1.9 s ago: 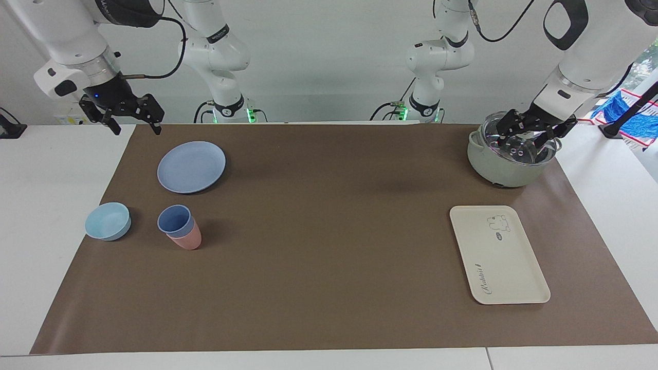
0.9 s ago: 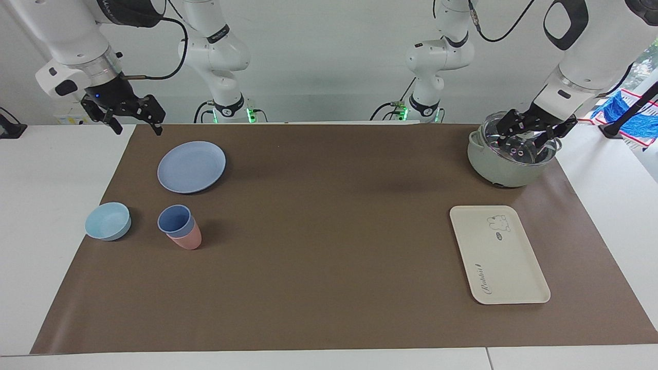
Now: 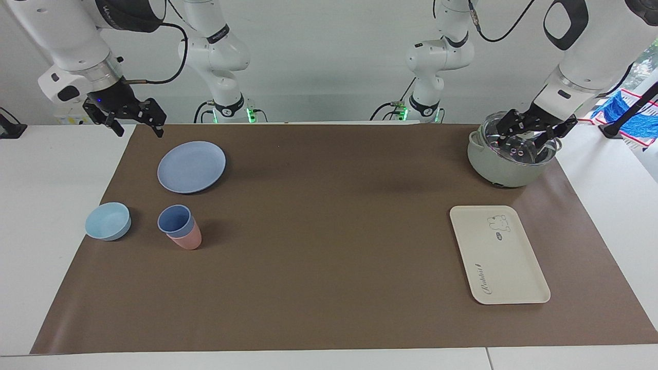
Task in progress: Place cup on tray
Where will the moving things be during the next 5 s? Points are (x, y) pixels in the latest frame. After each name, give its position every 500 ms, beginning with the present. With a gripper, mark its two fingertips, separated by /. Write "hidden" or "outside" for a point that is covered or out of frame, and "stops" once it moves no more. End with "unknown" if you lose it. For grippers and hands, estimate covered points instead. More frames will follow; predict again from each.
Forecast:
robot's right gripper: (123, 133)/(160, 134) (123, 133)/(160, 134) (123, 133)/(160, 134) (119, 132)/(155, 133) (120, 143)/(152, 145) (103, 200)/(135, 204) (110, 221)/(128, 230) (131, 223)/(139, 240) (144, 217)/(153, 235) (156, 216)/(163, 239) (153, 227)/(155, 253)

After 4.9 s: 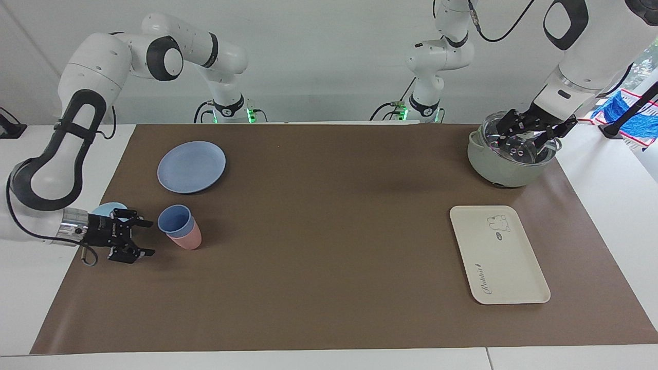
blue cup: (178, 224) (178, 224) (178, 224) (179, 223) (179, 222) (180, 221) (197, 217) (257, 203) (327, 184) (369, 175) (375, 174)
pink cup: (183, 232) (183, 232) (183, 232) (184, 232) (184, 231) (185, 229) (204, 225) (259, 210) (325, 192) (365, 183) (371, 183)
robot's left gripper: (502, 143)/(537, 144) (502, 143)/(537, 144) (502, 143)/(537, 144) (502, 143)/(537, 144) (502, 143)/(537, 144) (502, 143)/(537, 144) (502, 143)/(537, 144) (502, 143)/(537, 144) (487, 143)/(519, 145) (416, 151)/(444, 147) (382, 176)/(404, 169)
robot's right gripper: (152, 226)/(154, 252) (164, 226)/(168, 250) (174, 226)/(180, 248) (180, 223)/(187, 245) (183, 223)/(190, 244) (187, 223)/(193, 241) (203, 222)/(206, 243) (262, 203)/(267, 229) (326, 180)/(330, 206) (358, 177)/(361, 202) (362, 176)/(364, 201)

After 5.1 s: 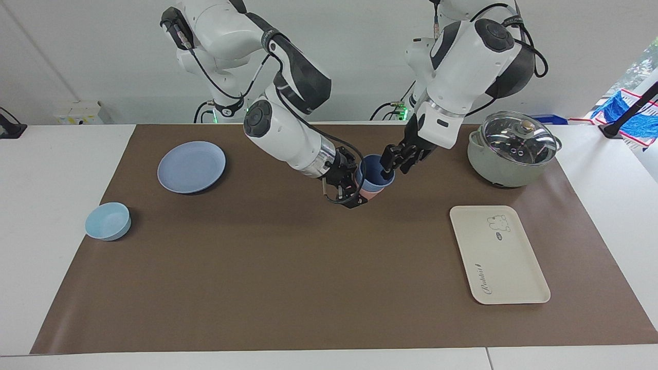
blue cup: (375, 175) (377, 177) (381, 175) (397, 167) (434, 159) (471, 171) (504, 217) (515, 239) (509, 240) stops
pink cup: (371, 183) (371, 185) (370, 185) (371, 185) (352, 192) (298, 208) (202, 212) (174, 219) (181, 225) stops
robot's left gripper: (385, 176)/(402, 170) (391, 175)/(393, 174) (391, 174)/(393, 173) (411, 162)/(412, 161) (457, 143)/(458, 142) (492, 163)/(493, 162) (523, 215)/(525, 214) (529, 235)/(530, 234) (522, 235)/(523, 234) (511, 236)/(523, 233) (507, 208)/(537, 206)
robot's right gripper: (362, 177)/(364, 201) (363, 179)/(365, 204) (363, 180)/(365, 204) (364, 179)/(366, 203) (358, 184)/(359, 208) (295, 203)/(297, 228) (198, 205)/(197, 228) (182, 214)/(182, 235) (190, 221)/(192, 240) (189, 221)/(192, 240) (180, 220)/(183, 244)

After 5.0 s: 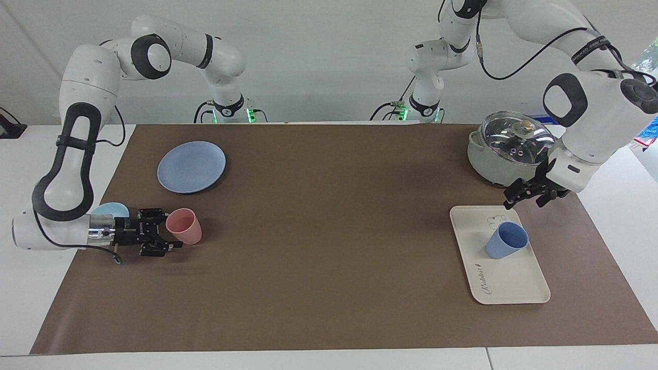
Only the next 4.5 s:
robot's left gripper: (508, 205)/(538, 202) (512, 150)/(546, 151) (483, 142)/(518, 145) (489, 134)/(524, 138) (502, 134)/(536, 136) (502, 134)/(537, 137) (502, 134)/(536, 137) (503, 137)/(538, 140) (503, 138)/(538, 140) (506, 142)/(543, 145)
robot's right gripper: (178, 220)/(182, 244) (157, 212)/(163, 233) (126, 179)/(147, 193) (122, 138)/(154, 145) (105, 112)/(137, 117) (117, 122)/(150, 125) (121, 126)/(156, 127) stops

